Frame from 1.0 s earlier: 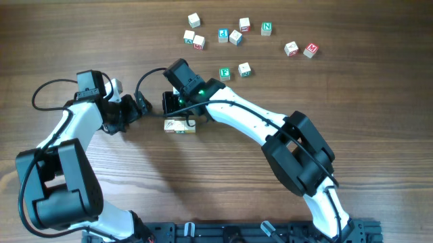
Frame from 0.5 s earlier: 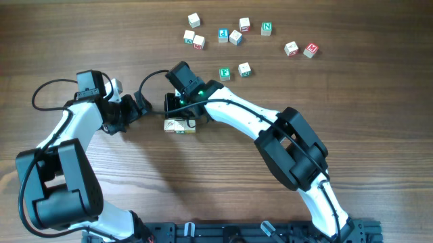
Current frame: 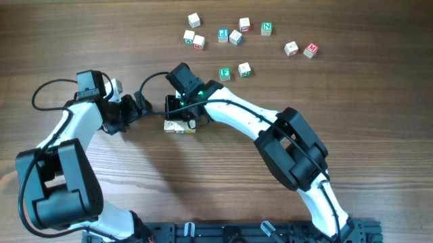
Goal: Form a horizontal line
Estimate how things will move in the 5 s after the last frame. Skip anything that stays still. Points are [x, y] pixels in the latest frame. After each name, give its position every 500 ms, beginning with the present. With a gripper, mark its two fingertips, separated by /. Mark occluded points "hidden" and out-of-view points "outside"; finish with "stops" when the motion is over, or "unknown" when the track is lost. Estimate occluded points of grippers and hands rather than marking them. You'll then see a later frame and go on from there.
robot's left gripper: [127, 121]/[151, 107] [127, 121]/[151, 107] [125, 119]/[149, 105] [126, 112]/[148, 97] [134, 112]/[134, 112] [140, 118]/[140, 118] [137, 121]/[137, 121] [108, 144]/[131, 139] [101, 145]/[139, 138] stops
robot's right gripper: [170, 116]/[170, 116] [168, 115]/[169, 115] [227, 89]/[227, 89] [262, 83]/[262, 83] [255, 99]/[255, 99] [237, 106]/[237, 106] [238, 105]/[238, 105] [331, 83]/[346, 86] [344, 106]/[388, 118] [341, 119]/[386, 130] [344, 125]/[390, 136]

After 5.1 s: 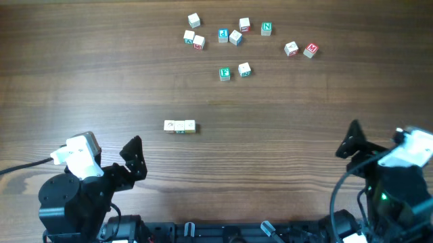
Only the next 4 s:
robot's left gripper: [101, 145]/[139, 138] [101, 145]/[139, 138] [101, 145]/[139, 138] [101, 145]/[139, 138] [101, 145]/[139, 138] [101, 145]/[139, 138] [114, 125]/[151, 127] [120, 127]/[156, 129] [120, 127]/[156, 129]
robot's right gripper: [354, 122]/[398, 137] [365, 112]/[402, 119] [338, 118]/[368, 127] [334, 119]/[366, 127] [327, 122]/[367, 124] stops

